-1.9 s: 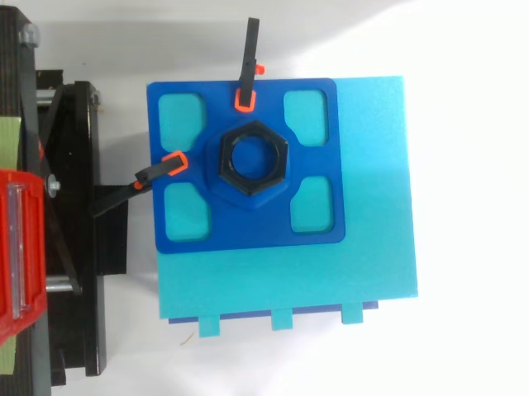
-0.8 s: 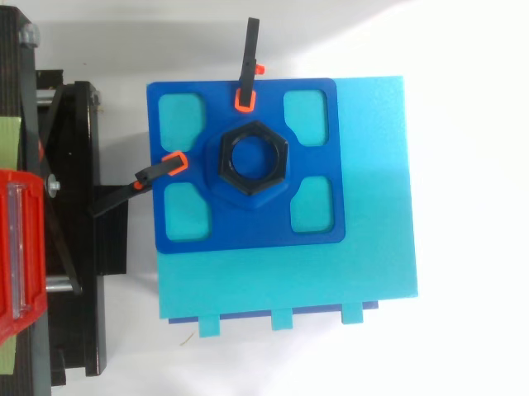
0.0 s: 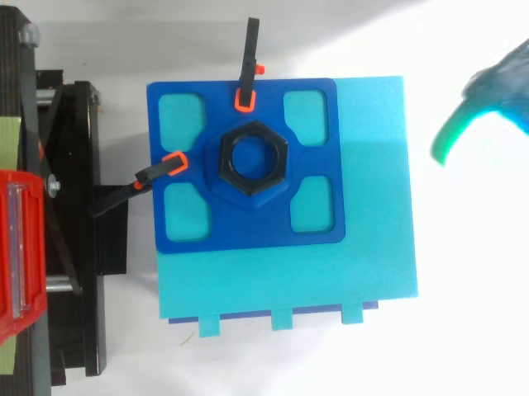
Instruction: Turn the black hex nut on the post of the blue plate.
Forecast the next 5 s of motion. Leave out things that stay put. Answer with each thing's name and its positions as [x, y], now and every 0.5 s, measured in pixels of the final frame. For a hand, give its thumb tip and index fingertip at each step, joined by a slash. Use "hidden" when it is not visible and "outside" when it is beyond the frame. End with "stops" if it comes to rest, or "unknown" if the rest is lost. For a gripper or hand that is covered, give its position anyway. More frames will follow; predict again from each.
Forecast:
five-fingered robot hand: [527, 276]/[460, 167] [481, 259]/[390, 165] [438, 243]/[344, 157] [401, 228]/[325, 142] [357, 230]/[291, 147] [336, 229]/[271, 146] [327, 230]/[267, 141] [319, 233]/[264, 136] [314, 226]/[265, 120] [308, 213]/[268, 100] [278, 208]/[251, 96]

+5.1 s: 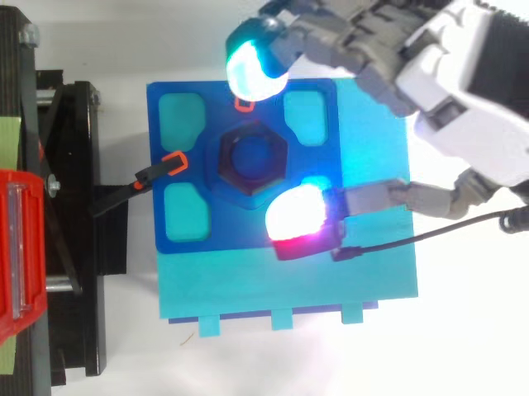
five-fingered robot hand: [274, 207]/[248, 96] [255, 204]/[227, 104] [245, 202]/[213, 119] [244, 212]/[210, 126] [239, 222]/[209, 125] [234, 233]/[207, 124] [239, 223]/[208, 131] [244, 213]/[208, 139] [246, 214]/[206, 147] [241, 220]/[200, 155] [234, 228]/[197, 157]

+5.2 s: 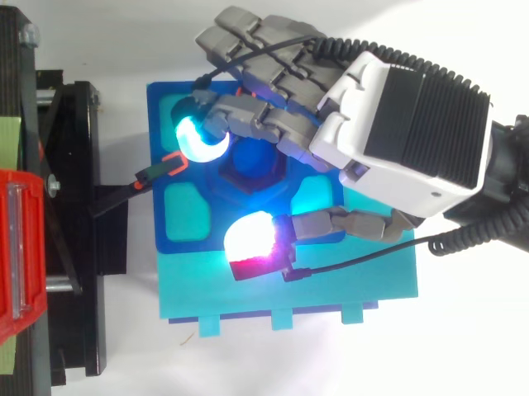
five-fingered robot hand: [232, 231]/[197, 156] [236, 217]/[211, 139] [239, 205]/[219, 125] [231, 206]/[209, 121] [228, 216]/[203, 128] [233, 243]/[203, 157] [237, 270]/[203, 186] [238, 253]/[201, 172] [241, 237]/[201, 158] [243, 233]/[202, 153] [247, 233]/[205, 151]

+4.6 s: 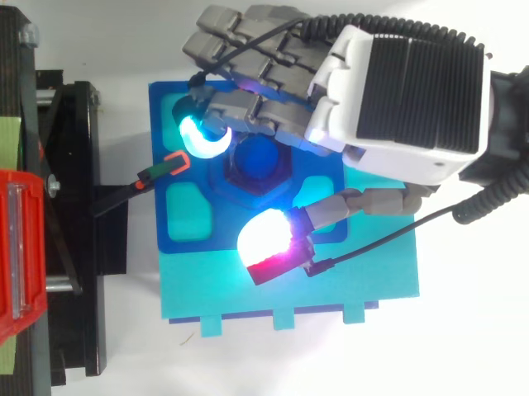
five-fingered robot hand: [244, 232]/[203, 153] [247, 234]/[205, 150] [242, 243]/[199, 156] [234, 258]/[189, 167] [238, 264]/[194, 177] [250, 257]/[208, 175] [256, 234]/[213, 156] [262, 211]/[219, 137] [269, 199]/[229, 127] [267, 205]/[226, 131] [256, 221]/[210, 142]

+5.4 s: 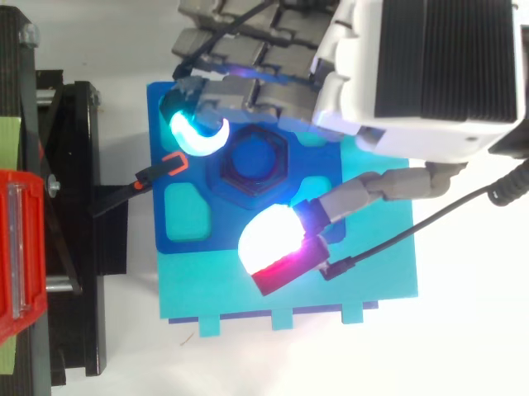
five-fingered robot hand: [246, 233]/[197, 150] [241, 248]/[197, 170] [253, 229]/[203, 156] [261, 206]/[211, 136] [267, 200]/[218, 131] [272, 197]/[224, 128] [269, 206]/[218, 134] [262, 224]/[204, 149] [261, 238]/[204, 165] [266, 218]/[211, 148] [271, 197]/[217, 131]

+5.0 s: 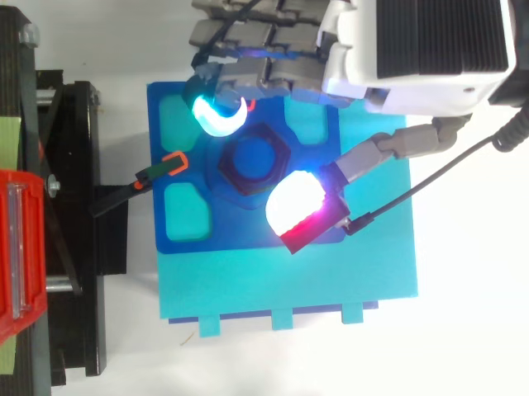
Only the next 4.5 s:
five-fingered robot hand: [271, 197]/[217, 131] [280, 189]/[229, 124] [285, 189]/[234, 123] [279, 198]/[225, 129] [271, 217]/[212, 147] [270, 217]/[210, 148] [275, 210]/[213, 143] [287, 197]/[226, 130] [294, 196]/[235, 126] [311, 194]/[252, 123]

